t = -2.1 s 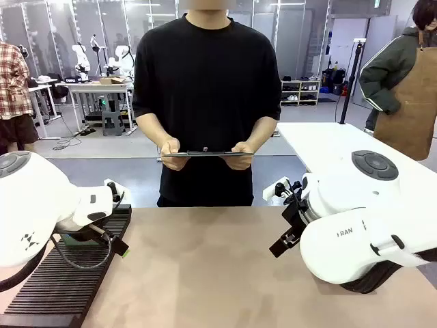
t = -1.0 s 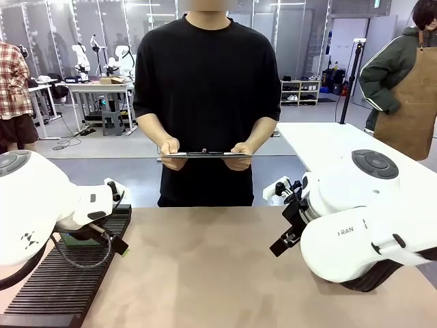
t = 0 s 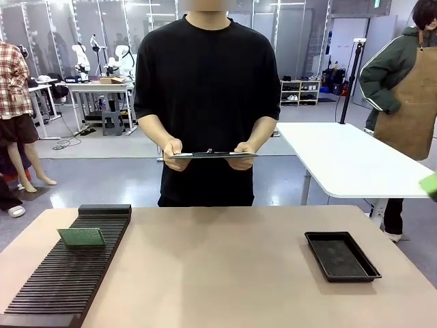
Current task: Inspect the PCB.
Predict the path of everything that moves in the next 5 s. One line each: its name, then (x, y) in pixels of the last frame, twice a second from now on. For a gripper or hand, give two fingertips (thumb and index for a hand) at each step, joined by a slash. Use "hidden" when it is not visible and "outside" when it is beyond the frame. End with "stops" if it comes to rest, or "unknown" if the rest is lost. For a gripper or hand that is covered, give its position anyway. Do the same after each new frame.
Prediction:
robot's left gripper: outside outside outside outside outside (26, 226)/(28, 199) (33, 231)/(34, 205) (29, 243)/(36, 215) (45, 240)/(60, 213) (58, 244)/(70, 220) (68, 242)/(69, 239)
robot's right gripper: (433, 202)/(425, 192) outside outside stops

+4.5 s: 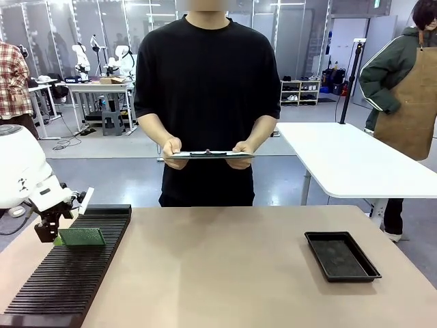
green circuit board: (82, 237) (84, 236) (86, 235) (83, 225) (88, 207) (100, 197) (111, 194) (134, 187) (141, 188) (144, 191) (146, 193)
clipboard with white paper: (209, 155) (211, 156) (214, 157) (219, 157) (219, 158) (221, 158) (223, 158) (227, 157) stops
pink pen: (208, 151) (209, 152) (211, 153) (217, 153) (217, 153) (218, 154) (221, 154) (224, 154) (224, 156) stops
hand on the left: (176, 152)/(187, 160) (177, 153)/(188, 161) (178, 154)/(188, 162) (181, 154)/(191, 163) (182, 154)/(192, 163) (183, 154)/(193, 164) (185, 153)/(194, 164) (187, 152)/(196, 163) (185, 152)/(193, 162) (183, 152)/(189, 162) (174, 154)/(182, 163)
hand on the right: (234, 150)/(225, 159) (236, 151)/(226, 161) (237, 152)/(228, 162) (240, 152)/(230, 163) (242, 153)/(232, 163) (244, 153)/(234, 164) (245, 153)/(236, 165) (248, 152)/(238, 163) (249, 153)/(241, 164) (249, 155)/(243, 166) (250, 155)/(244, 167)
robot's left gripper: (58, 244)/(70, 220) (68, 242)/(69, 239) (68, 244)/(70, 241) (65, 239)/(65, 238) (72, 215)/(72, 214) (81, 220)/(81, 219) (92, 219)/(92, 218) (136, 206)/(136, 206) (153, 208)/(153, 208) stops

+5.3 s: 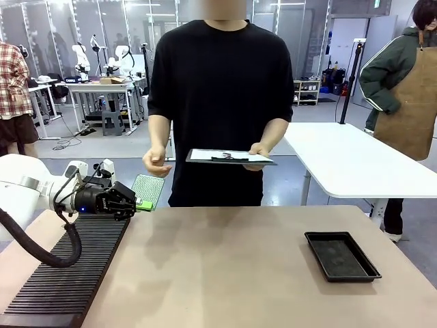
green circuit board: (146, 193) (147, 193) (147, 193) (147, 193) (147, 193) (155, 185) (158, 174) (189, 143) (223, 134) (238, 137) (239, 138)
clipboard with white paper: (229, 157) (240, 154) (232, 153) (228, 157) (225, 165) (230, 171) (234, 172) (232, 169) (232, 167) stops
pink pen: (227, 155) (236, 150) (230, 149) (226, 154) (222, 163) (227, 172) (231, 172) (228, 169) (229, 166) (232, 164) (232, 164)
hand on the left: (154, 160)/(171, 167) (143, 172)/(145, 182) (147, 178)/(156, 178) (148, 180)/(158, 177) (149, 179)/(158, 176) (158, 172)/(164, 172) (162, 162)/(167, 163) (186, 133)/(183, 139) (210, 126)/(213, 134) (221, 132)/(225, 139) (221, 133)/(226, 141)
hand on the right: (252, 152)/(244, 165) (257, 148)/(246, 160) (247, 144)/(238, 158) (244, 147)/(237, 160) (244, 154)/(241, 165) (252, 161)/(249, 171) (256, 163)/(253, 172) (255, 161)/(252, 170) (256, 159)/(252, 168) stops
robot's left gripper: (153, 207)/(153, 207) (153, 207)/(153, 207) (153, 207)/(153, 207) (152, 207)/(152, 207) (151, 201)/(151, 213) (148, 198)/(148, 215) (146, 196)/(146, 216) (146, 195)/(146, 216) (146, 195)/(146, 216) (146, 195)/(146, 216) (113, 171)/(108, 192)

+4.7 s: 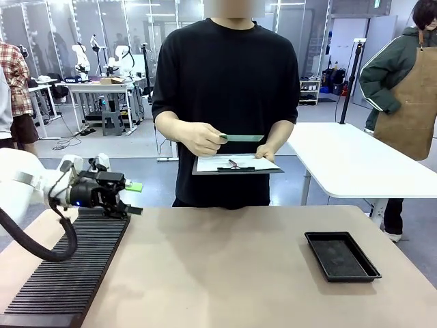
green circuit board: (241, 138) (238, 138) (236, 138) (238, 137) (249, 131) (276, 123) (288, 125) (280, 141) (272, 158) (268, 168) (274, 166)
clipboard with white paper: (236, 164) (235, 165) (234, 166) (232, 165) (234, 163) (242, 163) (247, 166) (243, 172) (240, 177) (244, 178) (250, 174)
pink pen: (233, 163) (232, 165) (231, 165) (229, 165) (231, 163) (240, 163) (244, 166) (242, 171) (240, 177) (242, 179) (248, 176)
hand on the left: (224, 135)/(227, 141) (220, 131)/(225, 140) (217, 130)/(225, 139) (219, 130)/(227, 135) (231, 127)/(236, 128) (256, 118)/(261, 124) (270, 119)/(274, 128) (264, 136)/(267, 145) (259, 153)/(260, 162) (259, 162)/(255, 173) (264, 159)/(261, 172)
hand on the right: (258, 156)/(254, 167) (257, 157)/(253, 167) (255, 157)/(252, 167) (253, 155)/(251, 166) (254, 153)/(251, 163) (262, 155)/(259, 165) (265, 157)/(262, 167) (262, 160)/(259, 169) (258, 162)/(255, 171) (264, 163)/(262, 173) (271, 161)/(268, 172)
robot's left gripper: (142, 187)/(142, 208) (81, 170)/(73, 189) outside outside stops
robot's right gripper: outside outside outside outside outside outside outside outside outside outside (379, 213)/(386, 163)

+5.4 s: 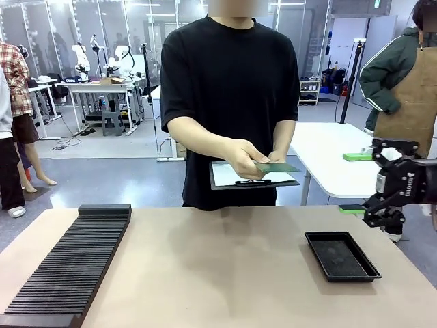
green circuit board: (277, 167) (281, 167) (283, 167) (284, 168) stops
clipboard with white paper: (252, 174) (255, 174) (255, 174) (255, 175) (255, 176) (255, 176) (255, 176) (255, 176) (251, 176) (246, 177) (242, 178)
hand on the left: (268, 161)/(265, 172) (272, 162)/(270, 172) (274, 162)/(272, 172) (274, 163)/(272, 173) (272, 163)/(272, 174) (274, 165)/(272, 176) (275, 165)/(272, 176) (275, 165)/(272, 176) (264, 155)/(265, 178) (253, 146)/(258, 181) (236, 143)/(244, 174)
hand on the right: (273, 162)/(270, 172) (275, 162)/(273, 172) (276, 162)/(273, 172) (276, 163)/(273, 172) (277, 163)/(273, 173) (276, 164)/(273, 174) (275, 164)/(272, 174) (274, 163)/(272, 173) (269, 163)/(268, 173) (264, 164)/(265, 173) (258, 164)/(259, 173)
robot's right gripper: (340, 210)/(343, 161) (315, 201)/(317, 155) (290, 195)/(291, 151) (276, 184)/(275, 160) (273, 175)/(273, 168) (273, 173)/(273, 171) stops

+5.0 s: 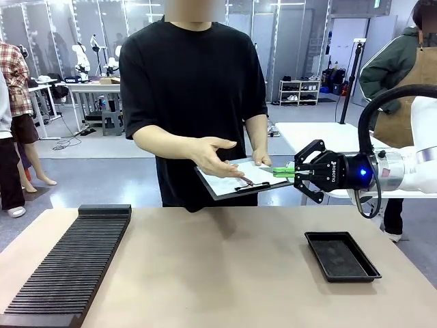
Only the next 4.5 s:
green circuit board: (285, 171) (285, 171) (286, 172) (288, 179) (297, 192) (311, 210) (324, 228) (330, 239) (332, 246) (335, 253)
clipboard with white paper: (242, 178) (235, 177) (229, 175) (225, 168) (226, 163) (230, 161) (235, 158) (232, 159) (227, 159) (226, 159)
pink pen: (245, 179) (231, 177) (223, 171) (212, 150) (213, 141) (220, 140) (228, 138) (230, 138) (220, 138) (219, 138)
hand on the left: (236, 143)/(244, 174) (234, 163)/(230, 178) (228, 171)/(222, 176) (216, 149)/(216, 155) (216, 138)/(218, 144) (226, 134)/(225, 140) (235, 131)/(231, 137) (236, 128)/(231, 134) (227, 129)/(223, 134) (226, 130)/(222, 135)
hand on the right: (258, 164)/(259, 173) (252, 163)/(253, 172) (250, 161)/(249, 171) (252, 157)/(249, 167) (254, 154)/(249, 165) (256, 153)/(250, 164) (258, 152)/(252, 164) (256, 154)/(250, 165) stops
robot's right gripper: (273, 173)/(273, 172) (273, 173)/(273, 172) (273, 173)/(273, 172) (276, 178)/(276, 177) (326, 219)/(325, 218) (338, 238)/(337, 237) (330, 251)/(329, 251) (330, 257)/(329, 256) (330, 261)/(328, 260) (345, 266)/(320, 252)

